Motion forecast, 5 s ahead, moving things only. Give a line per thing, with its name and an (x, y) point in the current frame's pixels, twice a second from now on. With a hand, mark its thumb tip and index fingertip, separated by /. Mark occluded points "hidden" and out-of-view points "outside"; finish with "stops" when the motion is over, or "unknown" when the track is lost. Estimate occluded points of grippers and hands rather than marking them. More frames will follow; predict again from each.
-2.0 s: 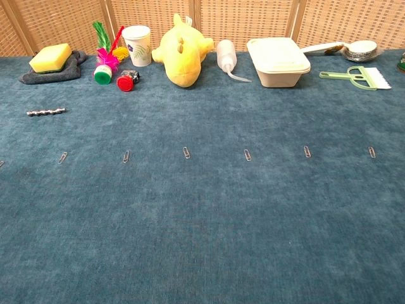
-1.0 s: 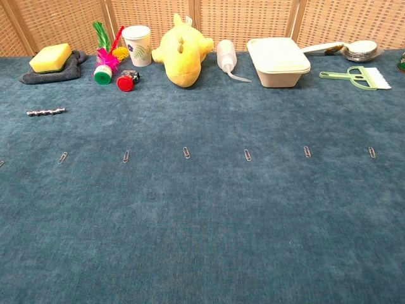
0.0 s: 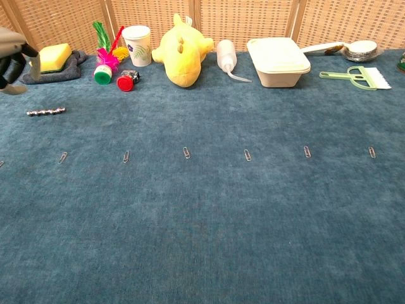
five-fingered robot hand: (26, 90)/(36, 79) (40, 97)/(46, 88) (44, 100)/(45, 92) (51, 107)/(52, 99) (52, 112)/(53, 104) (54, 114)/(55, 106) (58, 113)/(60, 107) (59, 115)/(61, 108) (56, 116)/(58, 109) (53, 118)/(54, 111) (49, 118)/(49, 111)

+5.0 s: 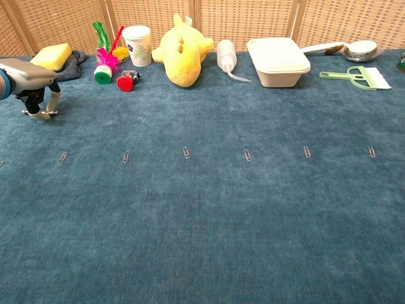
chain of silver magnetic beads: (40, 113) (35, 112) (34, 99) (25, 89) (12, 110) hidden (2, 147) (12, 142) (9, 110) (29, 91) (70, 110)
metal paper clip: (1, 165) (1, 165) (1, 165) (1, 165) (1, 165) (1, 165) (1, 164) (4, 152) (2, 119) (16, 96) (61, 104)
five-fingered robot hand: (49, 118)/(49, 111) (45, 118)/(43, 111) (44, 104)/(41, 97) (35, 91)/(27, 83) (20, 108)/(14, 102) outside (6, 148)/(3, 141) (19, 140)/(15, 134) (17, 109)/(12, 102) (37, 90)/(32, 81) (58, 94)/(65, 79)

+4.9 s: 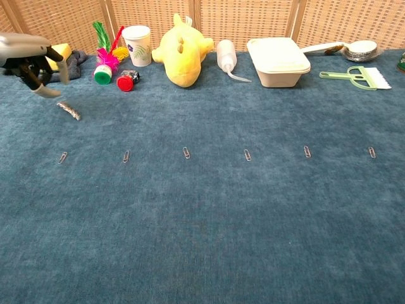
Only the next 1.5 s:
chain of silver magnetic beads: (68, 110) (77, 106) stops
five-fingered robot hand: (60, 94)/(65, 83) (50, 93)/(62, 60) outside outside

